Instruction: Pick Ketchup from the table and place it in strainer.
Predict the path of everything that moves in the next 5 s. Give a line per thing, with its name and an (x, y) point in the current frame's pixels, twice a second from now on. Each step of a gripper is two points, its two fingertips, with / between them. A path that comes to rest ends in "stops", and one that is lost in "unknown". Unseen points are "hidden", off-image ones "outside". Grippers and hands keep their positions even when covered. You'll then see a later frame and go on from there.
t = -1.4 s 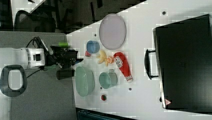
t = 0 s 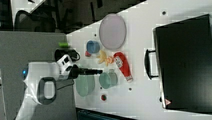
red ketchup bottle: (123, 66) (123, 66) (123, 66) (123, 66) (123, 65) (116, 66) (104, 68) (92, 72) (80, 77) (77, 78) (78, 79)
robot gripper: (102, 72)/(99, 72) (112, 68)/(109, 67) (120, 65)/(117, 64) (122, 64)/(119, 65) (124, 64)/(120, 65) (117, 64)/(113, 66) (106, 66)/(102, 67) (94, 71)/(91, 71) (82, 75)/(79, 76) (79, 78)/(76, 78) (80, 79)/(78, 79)

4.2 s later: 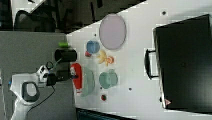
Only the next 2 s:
red ketchup bottle: (77, 78) (78, 79) (79, 79) (81, 80) (83, 81)

